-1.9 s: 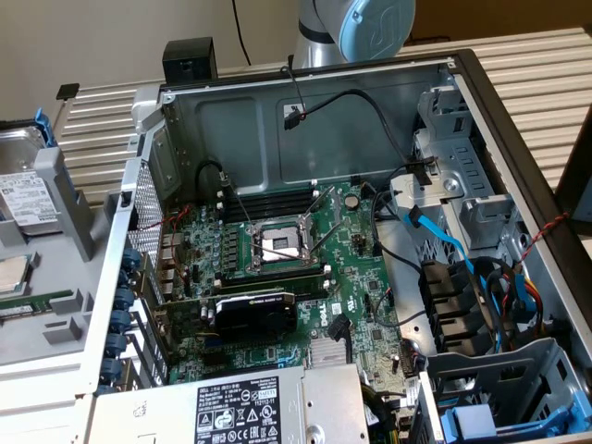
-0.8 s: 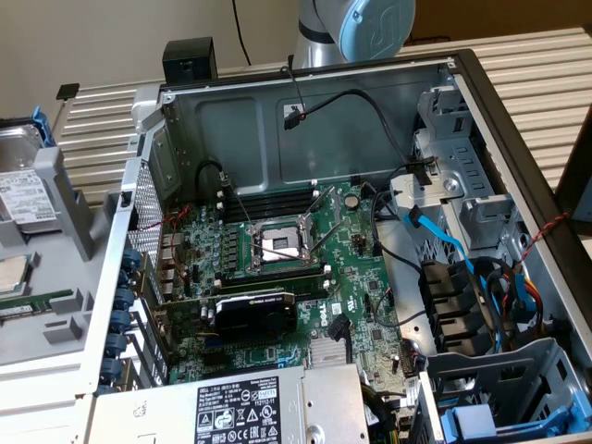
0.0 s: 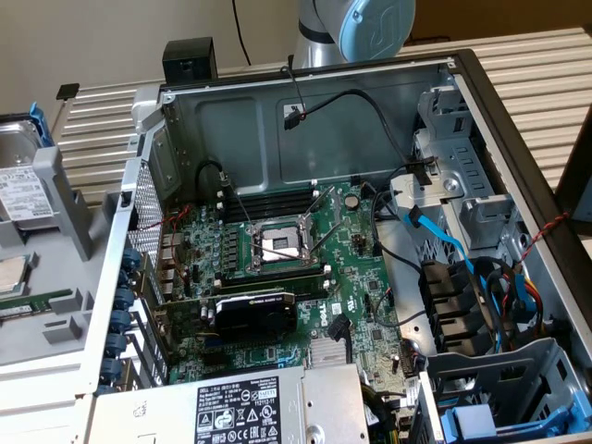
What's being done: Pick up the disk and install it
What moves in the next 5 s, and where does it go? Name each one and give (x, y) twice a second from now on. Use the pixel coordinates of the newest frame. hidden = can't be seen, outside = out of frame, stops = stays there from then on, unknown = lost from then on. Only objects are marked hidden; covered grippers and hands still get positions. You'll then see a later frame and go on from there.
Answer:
hard disk in blue caddy: (23, 172) (22, 168) (21, 165) (20, 160) (20, 156) (19, 151) (18, 145) (18, 136) (17, 126) (17, 115) (17, 104)

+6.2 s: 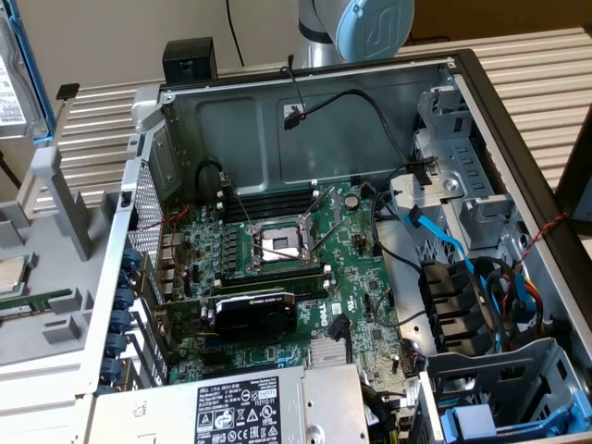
hard disk in blue caddy: (18, 79) (21, 71) (23, 63) (25, 55) (27, 47) (31, 39) (32, 38) (33, 38) (35, 38) (38, 37) (42, 35)

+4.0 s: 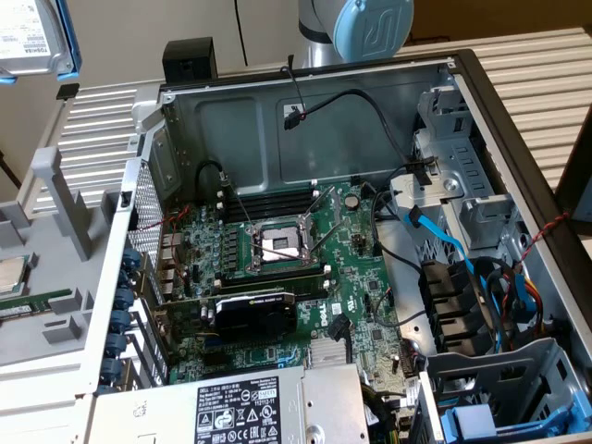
hard disk in blue caddy: (35, 38) (38, 37) (42, 35) (46, 31) (52, 25) (58, 18) (67, 13) (78, 7) (86, 6) (94, 4) (101, 3)

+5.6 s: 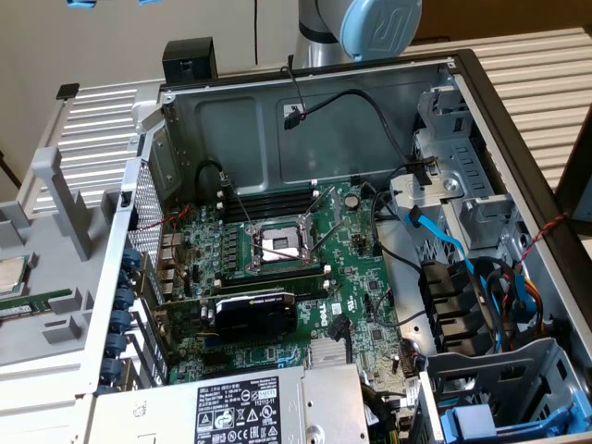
hard disk in blue caddy: (111, 1) (117, 2) (123, 3) (128, 5) (132, 6) (136, 8) (140, 10) (145, 12) (151, 14) (157, 16) (165, 17)

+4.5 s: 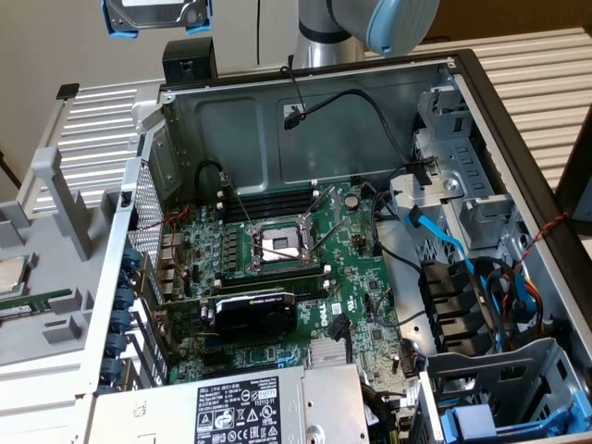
hard disk in blue caddy: (157, 16) (165, 17) (174, 18) (185, 18) (192, 20) (198, 22) (205, 24) (212, 26) (218, 29) (227, 31) (235, 33)

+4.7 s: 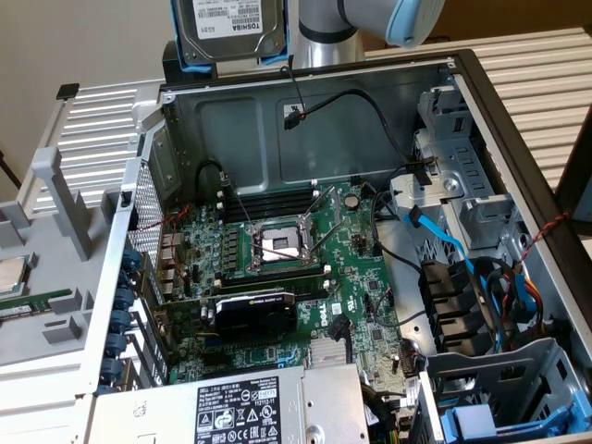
hard disk in blue caddy: (230, 31) (238, 34) (245, 37) (248, 38) (252, 39) (255, 40) (255, 42) (256, 42) (259, 44) (263, 45) (275, 42)

